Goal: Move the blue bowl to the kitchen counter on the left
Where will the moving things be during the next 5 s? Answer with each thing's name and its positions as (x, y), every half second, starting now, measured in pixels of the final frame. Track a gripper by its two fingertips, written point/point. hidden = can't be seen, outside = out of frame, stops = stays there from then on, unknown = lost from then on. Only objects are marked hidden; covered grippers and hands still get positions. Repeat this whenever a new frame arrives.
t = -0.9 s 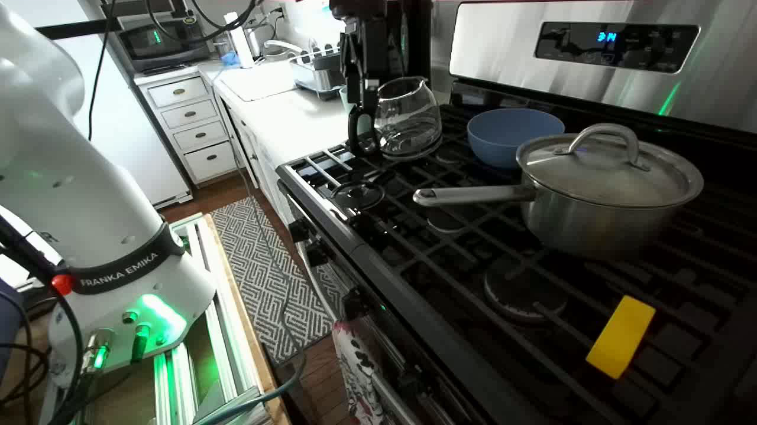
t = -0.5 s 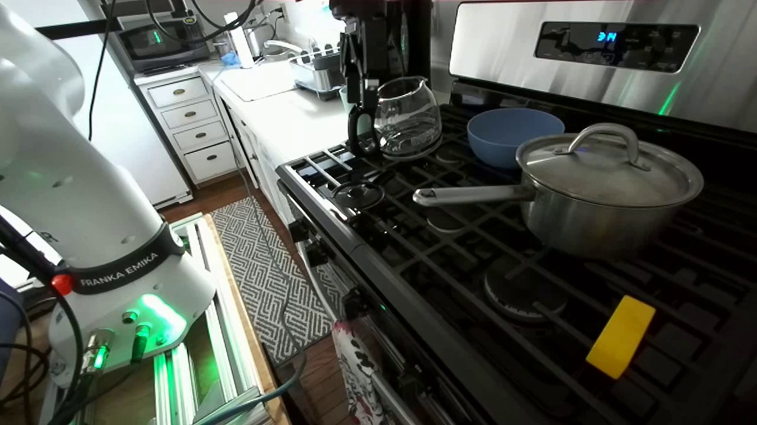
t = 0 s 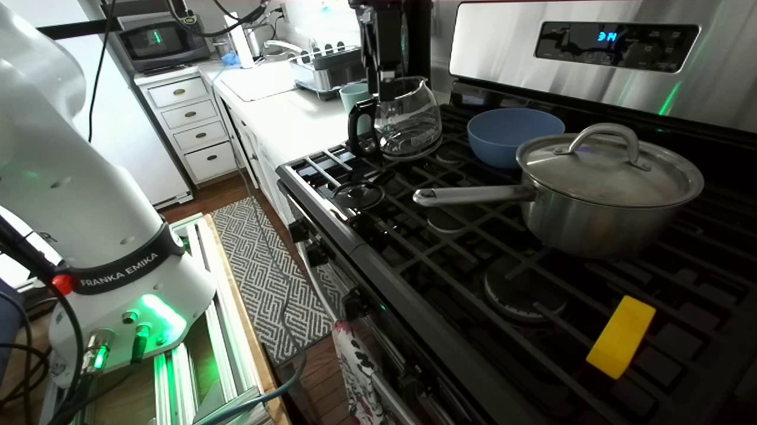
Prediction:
blue bowl: (515, 138) (515, 138) (515, 138) (515, 138) (516, 137) (517, 136) (512, 122) (496, 64) (417, 16) (355, 20) (305, 41)
gripper: (388, 100)/(377, 94) (479, 105)/(474, 87) (488, 118)/(490, 95) (502, 154)/(515, 123) (504, 170)/(516, 145) (500, 169)/(505, 160) (499, 145)/(499, 143) (495, 91)/(495, 89) (434, 24)/(434, 22) (357, 30)/(355, 29) (336, 59)/(334, 57)

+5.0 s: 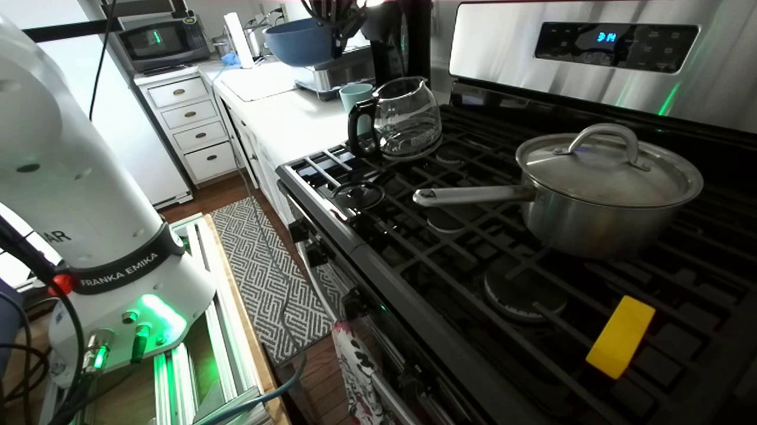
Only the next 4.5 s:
blue bowl: (305, 41) (307, 60) (312, 77) (307, 93) (301, 110) (300, 124) (308, 127) stops
gripper: (336, 59)/(334, 57) (338, 78)/(335, 76) (334, 93)/(333, 92) (317, 113)/(315, 112) (308, 125)/(306, 124) (322, 138)/(320, 136) (328, 140)/(325, 138) (330, 133)/(315, 123) (328, 93)/(303, 79) (322, 43)/(301, 27)

